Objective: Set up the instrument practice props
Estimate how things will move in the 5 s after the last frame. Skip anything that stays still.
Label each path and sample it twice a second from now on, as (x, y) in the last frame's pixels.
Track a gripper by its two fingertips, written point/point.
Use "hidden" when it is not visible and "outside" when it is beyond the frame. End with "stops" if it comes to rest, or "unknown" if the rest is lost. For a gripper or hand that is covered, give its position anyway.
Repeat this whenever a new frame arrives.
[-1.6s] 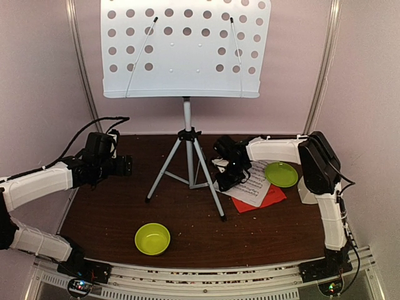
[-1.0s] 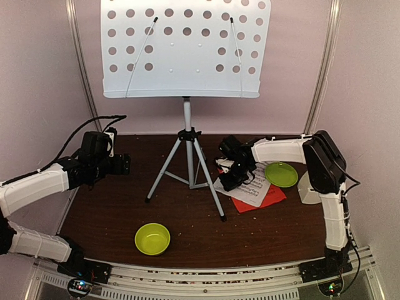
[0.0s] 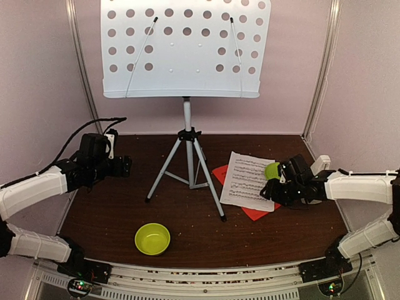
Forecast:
white sheet music: (249, 181) (249, 181) (249, 181) (248, 180) (248, 180) (250, 176) (247, 170) (248, 167) (253, 167) (254, 167) (250, 165)
robot's left gripper: (108, 159)/(131, 162) (107, 158)/(130, 161) (106, 159)/(130, 162) (106, 160)/(129, 163) (106, 160)/(129, 163) (107, 159)/(130, 163) (104, 153)/(126, 159) (141, 152)/(159, 172) (201, 146)/(212, 177) (239, 154)/(249, 185) (242, 146)/(256, 169)
robot's right gripper: (261, 193)/(271, 197) (273, 199)/(281, 206) (270, 201)/(274, 207) (271, 203)/(273, 208) (270, 205)/(270, 205) (273, 199)/(273, 199) (268, 178)/(268, 178) (264, 169)/(264, 169) (269, 158)/(270, 158) (274, 155)/(274, 155) (276, 149)/(276, 149)

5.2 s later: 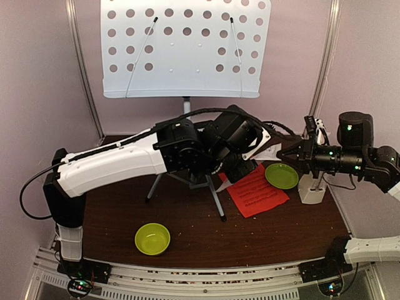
white sheet music: (247, 164) (235, 182) (212, 165) (194, 170) (189, 174) (180, 173) (165, 167) (139, 164) (130, 161) (138, 157) (155, 153)
robot's left gripper: (238, 149)/(249, 164) (244, 168)/(245, 169) (197, 136)/(198, 136) (181, 152)/(182, 151) (174, 151)/(174, 151) (163, 151)/(163, 151) (149, 149)/(149, 149) (119, 150)/(120, 150) (130, 152)/(130, 151) (129, 147)/(129, 146) (110, 157)/(126, 124)
robot's right gripper: (278, 154)/(278, 154) (272, 153)/(275, 160) (286, 139)/(297, 141) (265, 157)/(278, 147) (234, 206)/(247, 171) (208, 225)/(227, 182) (189, 241)/(208, 194) (186, 234)/(209, 188) (151, 232)/(174, 192) (149, 180)/(155, 174) (169, 155)/(169, 155)

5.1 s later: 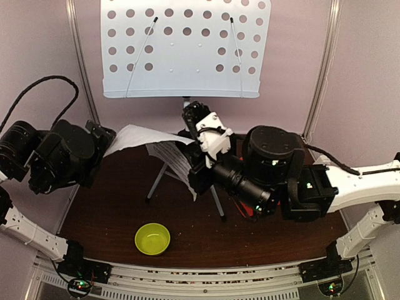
white sheet music: (159, 152) (174, 135) (197, 123) (213, 103) (217, 78) (214, 59) (212, 44) (214, 35) (217, 31) (214, 33) (205, 36)
robot's left gripper: (99, 163)/(114, 132) (75, 149)/(98, 126) (72, 119)/(101, 123) (74, 75)/(96, 81) (104, 46)/(124, 58) (124, 48)/(144, 59) (140, 50)/(155, 58) (135, 48)/(146, 52) (143, 50)/(144, 51) (138, 51)/(138, 51) (139, 49)/(140, 50)
robot's right gripper: (178, 142)/(178, 142) (195, 143)/(195, 143) (225, 113)/(226, 113) (239, 93)/(239, 93) (242, 65)/(242, 65) (244, 44)/(244, 44) (245, 31)/(245, 31) (251, 14)/(251, 14) (253, 8)/(253, 8) (255, 11)/(255, 11) (244, 16)/(244, 16)

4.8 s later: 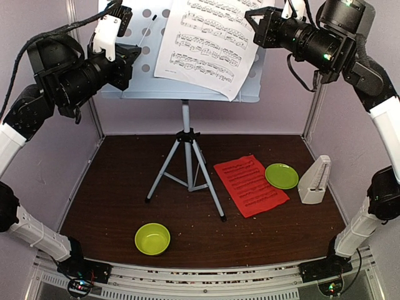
white sheet music: (210, 36) (199, 36) (182, 36) (166, 37) (160, 36) (159, 38) (160, 40) (157, 41) (152, 41) (150, 39) (146, 40)
music stand page-holder wire: (136, 55) (140, 55) stops
robot's left gripper: (139, 50)/(140, 50) (144, 50)/(145, 50) (148, 51)/(148, 51) (147, 51)/(148, 52) stops
robot's right gripper: (249, 14)/(249, 14) (236, 14)/(236, 14) (216, 9)/(216, 9) (193, 12)/(193, 12) (178, 19)/(178, 19) (176, 29)/(185, 24) (197, 25)/(207, 21) (195, 21)/(195, 21) (186, 23)/(186, 23) (189, 19)/(189, 19) (182, 22)/(182, 22)

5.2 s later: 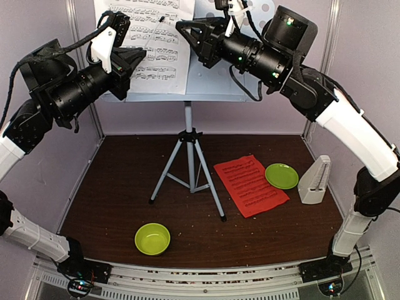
red sheet music: (251, 185) (251, 185) (251, 185) (251, 185) (251, 185) (251, 185) (251, 185) (251, 185) (250, 184) (246, 181) (242, 179)
robot's left gripper: (144, 52)/(145, 53) (138, 47)/(149, 54) (131, 41)/(151, 55) (146, 80)/(162, 105) (164, 135)/(177, 157) (162, 135)/(178, 152) (162, 133)/(180, 150) (157, 130)/(175, 146) (153, 126)/(171, 143) (158, 126)/(175, 143) (163, 124)/(180, 141)
robot's right gripper: (179, 24)/(183, 23) (179, 25)/(188, 22) (177, 27)/(193, 21) (211, 37)/(230, 29) (258, 137)/(273, 125) (255, 205)/(269, 189) (253, 227)/(262, 209) (244, 221)/(249, 208) (248, 212)/(248, 210) (249, 197)/(249, 197) (255, 175)/(255, 175)

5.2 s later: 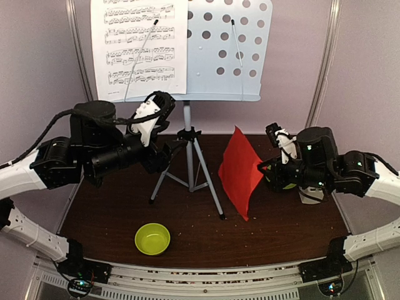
red sheet music: (240, 172) (253, 152) (257, 151) (258, 152) (258, 149) (245, 140) (229, 166) (211, 195) (211, 201) (218, 202) (229, 182)
robot's left gripper: (169, 125)/(186, 143) (187, 135)/(208, 161) (195, 141)/(217, 167) (208, 134)/(228, 160) (218, 137)/(225, 145) (204, 129)/(204, 129) (192, 154)/(192, 154) (192, 166)/(192, 166) (190, 169)/(190, 169) (192, 172)/(192, 172) (186, 156)/(191, 163)
robot's right gripper: (259, 166)/(259, 166) (267, 123)/(267, 123) (277, 118)/(277, 118) (277, 110)/(277, 110) (275, 103)/(275, 103) (280, 88)/(283, 112) (273, 140)/(284, 128) (276, 181)/(280, 155) (261, 232)/(259, 194) (237, 230)/(244, 199) (250, 179)/(251, 178)

